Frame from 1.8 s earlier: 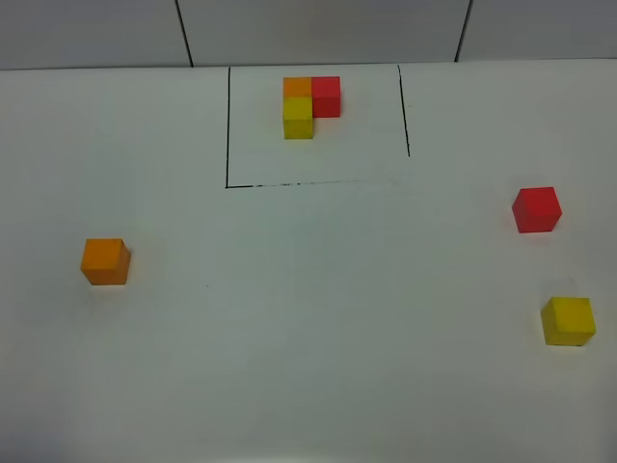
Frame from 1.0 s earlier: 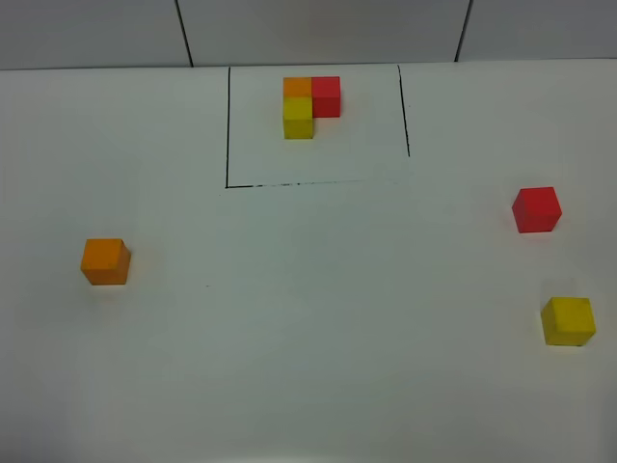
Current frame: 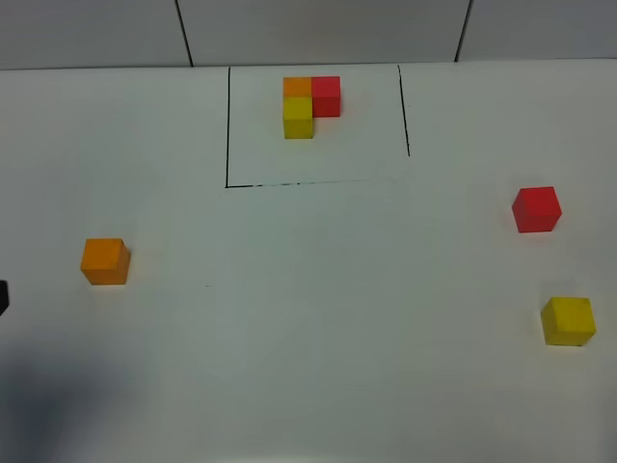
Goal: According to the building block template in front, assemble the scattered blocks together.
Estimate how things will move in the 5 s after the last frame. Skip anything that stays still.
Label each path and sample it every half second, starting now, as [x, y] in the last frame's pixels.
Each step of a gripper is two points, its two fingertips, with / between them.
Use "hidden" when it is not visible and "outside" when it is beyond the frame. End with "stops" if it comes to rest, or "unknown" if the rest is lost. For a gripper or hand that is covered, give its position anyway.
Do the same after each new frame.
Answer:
orange cube: [106, 261] [106, 261] [106, 261] [106, 261] [104, 256] [170, 240] [251, 220] [291, 211] [298, 212] stops
left gripper: outside [66, 275]/[16, 275] [129, 267]/[42, 267] [131, 277]/[61, 277] [118, 273]/[74, 265] [171, 261]/[149, 238] [245, 245]/[238, 214] [283, 237]/[281, 204] [288, 240]/[288, 205] [289, 240]/[289, 204] [291, 227]/[285, 190]

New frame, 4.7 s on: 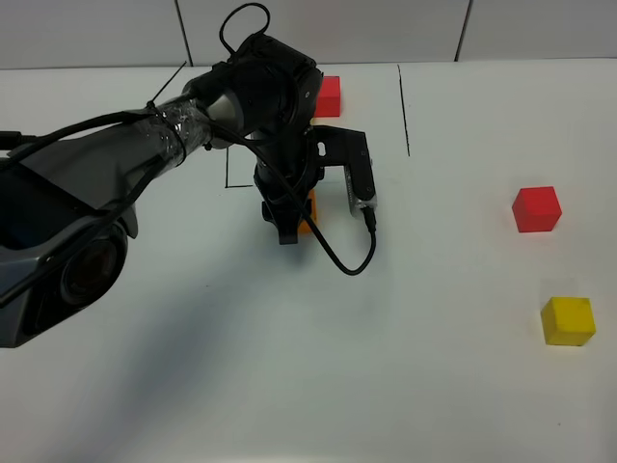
left gripper: [289, 240]/[289, 204] [288, 219]/[279, 182] [176, 173]/[160, 154] [65, 127]/[41, 125] outside outside outside outside outside outside outside

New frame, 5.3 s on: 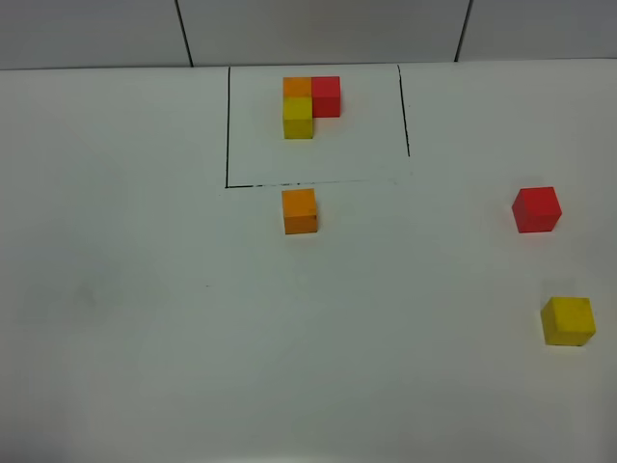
red cube: [536, 209] [536, 209] [536, 209] [536, 206] [536, 202] [509, 200] [436, 204] [362, 208] [350, 208] [342, 208] [334, 208]
right gripper: outside outside [539, 206]/[607, 187] [533, 207]/[593, 191] [525, 207]/[573, 196] [497, 210]/[532, 198] [433, 217]/[450, 197] [368, 224]/[368, 196] [356, 225]/[357, 196] [347, 226]/[349, 196] [338, 227]/[342, 196]

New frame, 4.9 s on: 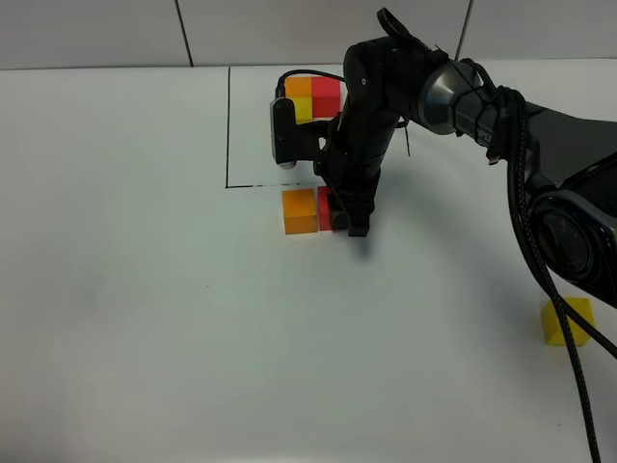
yellow cube: [568, 321] [568, 321] [568, 321] [568, 321] [568, 321] [568, 321] [568, 321] [568, 321] [568, 321] [485, 313] [364, 283]
right gripper: [339, 227]/[342, 196] [335, 228]/[339, 196] [334, 228]/[339, 196] [335, 230]/[341, 194] [346, 231]/[350, 185] [429, 239]/[443, 199] [546, 289]/[593, 268] [551, 325]/[615, 320] [542, 336]/[600, 338] [467, 328]/[515, 330] [338, 299]/[391, 293]

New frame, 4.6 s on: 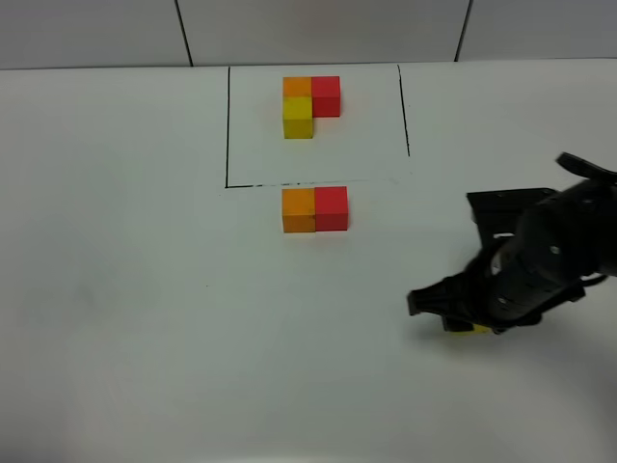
yellow cube: [469, 312] [338, 276] [297, 254] [304, 247] [303, 245] [297, 239] stops
right gripper: [452, 327]/[497, 329] [309, 292]/[365, 284] [272, 266]/[324, 259] [280, 261]/[329, 257] [279, 259]/[327, 256] [273, 252]/[321, 249] [273, 252]/[321, 249] [269, 252]/[323, 248] [261, 252]/[327, 247] [277, 243]/[349, 236] [313, 225]/[388, 217]

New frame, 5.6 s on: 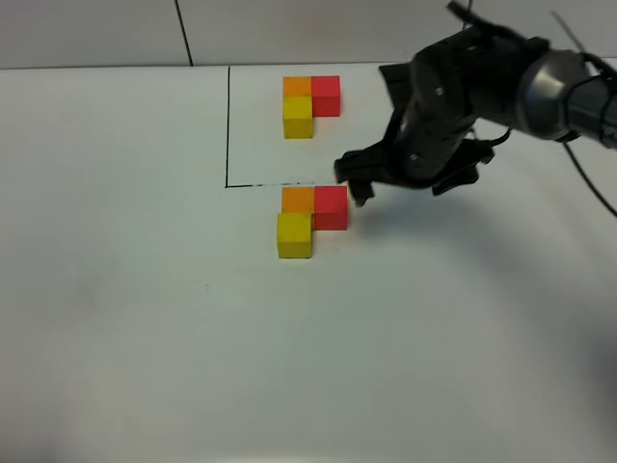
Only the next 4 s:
right gripper: [361, 203]/[439, 192] [542, 58]/[610, 54] outside outside outside outside outside outside outside

